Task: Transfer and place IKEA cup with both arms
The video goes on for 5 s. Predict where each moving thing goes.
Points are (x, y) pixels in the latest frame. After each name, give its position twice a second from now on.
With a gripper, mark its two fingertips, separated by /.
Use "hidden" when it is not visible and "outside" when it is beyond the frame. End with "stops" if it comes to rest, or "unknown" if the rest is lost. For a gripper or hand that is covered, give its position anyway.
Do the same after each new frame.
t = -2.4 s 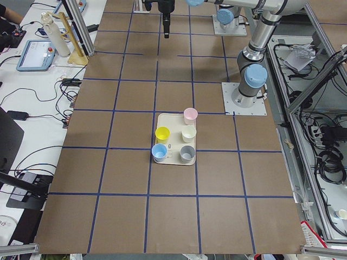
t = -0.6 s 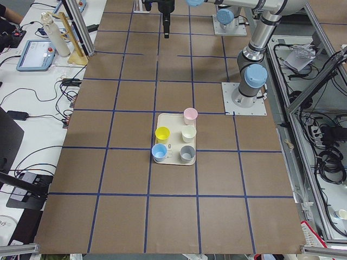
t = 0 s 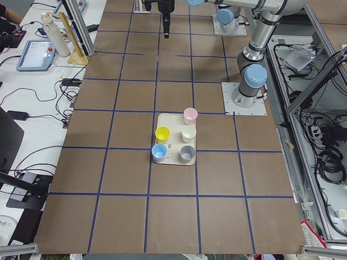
robot's left gripper: (167, 38)/(166, 27) (167, 38)/(166, 27) (167, 37)/(167, 26) (168, 30)/(168, 17) (168, 30)/(170, 14) (169, 32)/(171, 12) (167, 33)/(167, 15) (165, 34)/(163, 17) (165, 29)/(164, 13) (165, 23)/(163, 7) (165, 19)/(163, 3)
robot's right gripper: outside outside outside outside outside outside outside outside outside/(166, 1) outside/(167, 2) outside/(168, 4)

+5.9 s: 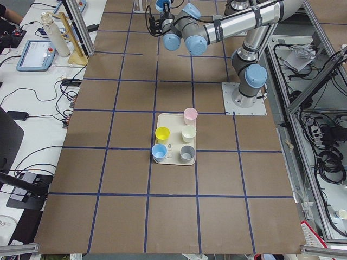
light blue cup: (163, 6) (162, 6) (165, 4) (168, 9) (170, 17) (171, 35) (170, 67) (169, 97) (167, 105) (167, 111) (166, 114)
robot's left gripper: (167, 13)/(165, 3) (166, 9)/(165, 7) (166, 8)/(165, 6) (166, 7)/(166, 6) (170, 15)/(170, 14) (173, 45)/(173, 44) (171, 76)/(171, 75) (166, 102)/(166, 102) (162, 117)/(163, 116) (163, 120)/(164, 119) (164, 121)/(165, 120)
robot's right gripper: outside/(168, 4) outside/(168, 5) outside/(168, 5) outside/(166, 2) outside outside outside outside outside stops

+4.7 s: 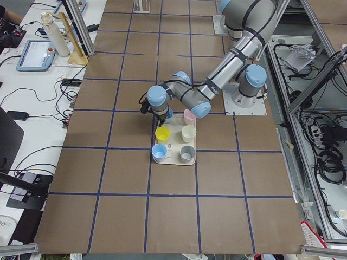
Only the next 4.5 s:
robot's left gripper: (164, 121)/(164, 120) (164, 121)/(165, 120) (164, 121)/(165, 120) (163, 124)/(166, 117) (160, 120)/(164, 110) (154, 99)/(158, 88) (152, 69)/(156, 57) (156, 46)/(158, 36) (166, 37)/(167, 27) (163, 38)/(165, 27)

